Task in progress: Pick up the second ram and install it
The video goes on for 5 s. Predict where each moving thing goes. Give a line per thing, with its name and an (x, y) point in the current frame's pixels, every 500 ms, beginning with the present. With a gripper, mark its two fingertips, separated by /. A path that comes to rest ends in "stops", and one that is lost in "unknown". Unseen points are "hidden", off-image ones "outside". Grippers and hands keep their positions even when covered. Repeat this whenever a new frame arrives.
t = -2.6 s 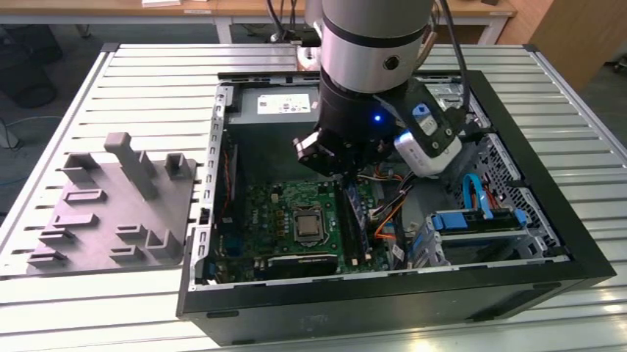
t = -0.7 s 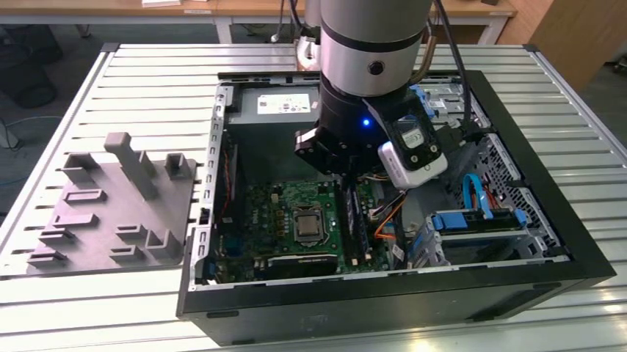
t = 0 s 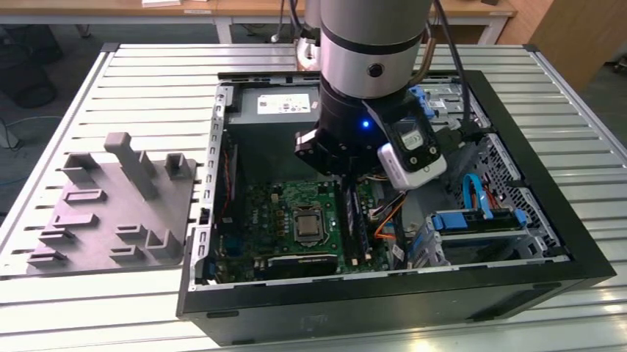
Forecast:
blue RAM stick: (351, 183) (350, 184) (350, 185) (349, 187) (349, 189) (349, 191) (349, 192) (348, 194) stops
gripper: (352, 189)/(349, 189) (352, 190)/(349, 191) (352, 191)/(349, 191) (352, 192)/(349, 192) (351, 194)/(348, 194) (351, 196)/(348, 197) (351, 199)/(347, 199) (350, 201)/(347, 201) stops

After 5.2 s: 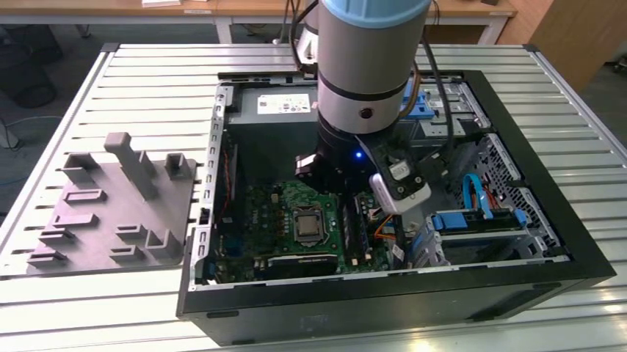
blue RAM stick: (348, 199) (347, 201) (347, 202) (347, 203) (347, 205) (346, 207) (346, 209) (347, 210) stops

